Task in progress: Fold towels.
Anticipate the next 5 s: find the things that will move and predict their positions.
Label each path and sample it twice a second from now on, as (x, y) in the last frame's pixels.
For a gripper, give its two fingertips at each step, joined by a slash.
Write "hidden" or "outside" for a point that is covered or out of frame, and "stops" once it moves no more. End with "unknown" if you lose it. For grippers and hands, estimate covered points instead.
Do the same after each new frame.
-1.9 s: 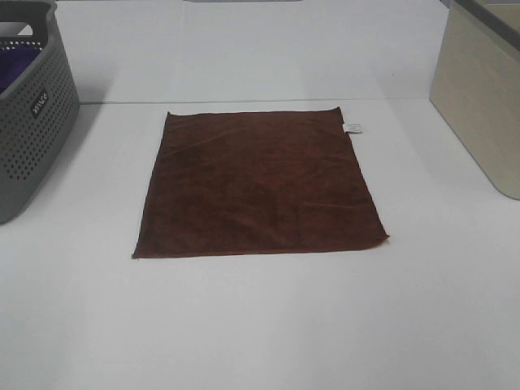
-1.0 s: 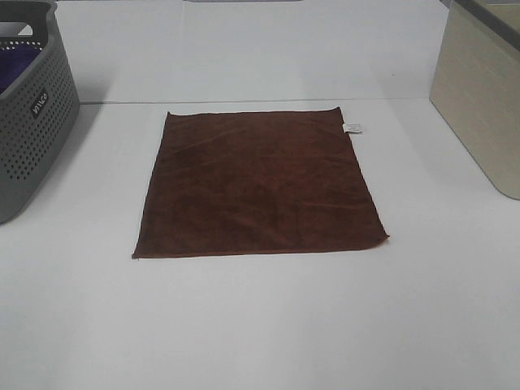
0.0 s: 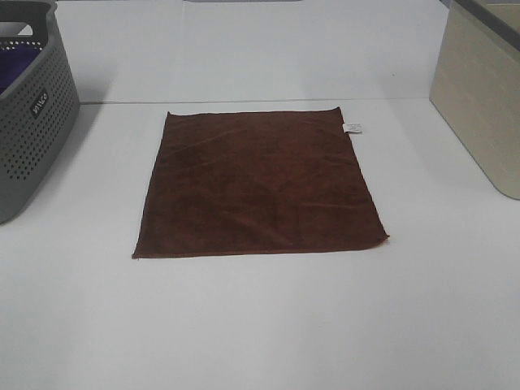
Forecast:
left gripper: outside outside outside outside outside outside outside outside (92, 210)/(38, 239) (132, 207)/(87, 236) (154, 202)/(116, 232)
right gripper: outside outside outside outside outside outside outside (507, 208)/(518, 230) (442, 202)/(508, 218) (393, 186)/(445, 205) (375, 189)/(419, 210)

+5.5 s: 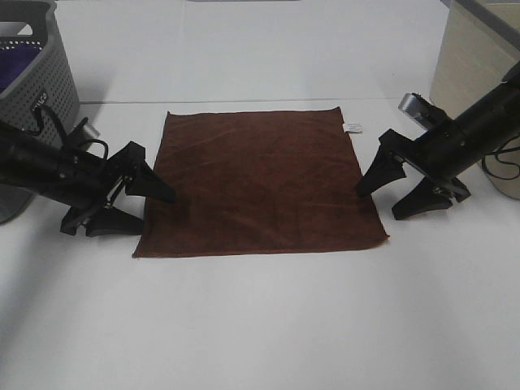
brown towel: (258, 184) (259, 184) (253, 191) (248, 202) (247, 210) (248, 190) (250, 176) (256, 177) (260, 176) (257, 177) (252, 178)
left gripper: (174, 197)/(143, 228) (179, 213)/(170, 222) (161, 229)/(157, 233) (144, 243)/(139, 247) (138, 245)/(133, 251) (148, 190)/(143, 195) (159, 151)/(154, 156) (168, 155)/(158, 162) (176, 144)/(139, 161) (173, 153)/(146, 166) (169, 165)/(158, 172)
right gripper: (358, 192)/(395, 214) (342, 206)/(364, 215) (346, 222)/(357, 226) (355, 234)/(360, 237) (360, 230)/(365, 233) (346, 180)/(351, 183) (336, 147)/(342, 149) (336, 153)/(348, 158) (333, 137)/(371, 153) (342, 144)/(386, 159) (354, 154)/(400, 166)

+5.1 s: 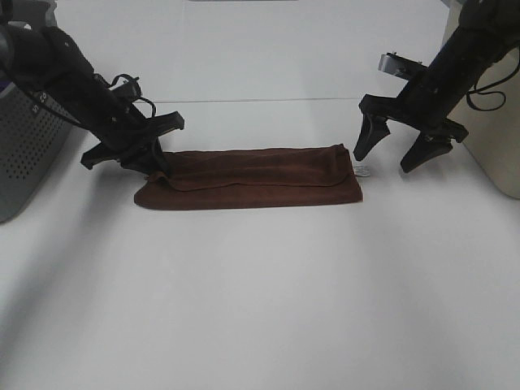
brown towel: (251, 179) (202, 167) (240, 170) (252, 169) (253, 170) (253, 170) (253, 171) stops
left gripper: (167, 168)/(161, 173) (135, 122)/(128, 126) (241, 127)/(235, 130) (298, 107)/(268, 135) (269, 84)/(237, 114) (222, 80)/(190, 105) (220, 81)/(187, 105) (215, 79)/(181, 101) (178, 57)/(136, 71) outside outside
right gripper: (357, 157)/(404, 168) (357, 157)/(404, 168) (352, 154)/(399, 167) (350, 153)/(397, 167) (306, 115)/(342, 143) (256, 88)/(277, 125) (257, 118)/(276, 151) (264, 131)/(288, 158) (308, 109)/(346, 125) (357, 71)/(406, 82) outside

